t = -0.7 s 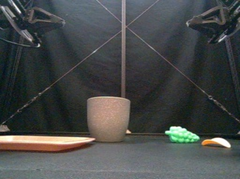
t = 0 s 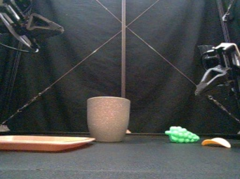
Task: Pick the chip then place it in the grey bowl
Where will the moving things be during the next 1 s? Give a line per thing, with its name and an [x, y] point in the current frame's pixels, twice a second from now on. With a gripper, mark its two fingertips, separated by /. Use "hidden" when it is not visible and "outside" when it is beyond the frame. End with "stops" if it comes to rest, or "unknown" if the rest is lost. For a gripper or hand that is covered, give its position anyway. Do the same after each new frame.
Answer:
left gripper: [63, 29]/[63, 31] [62, 35]/[61, 36] [60, 41]/[59, 43]
right gripper: [195, 93]/[196, 95] [205, 109]/[216, 123] [204, 128]/[220, 140]

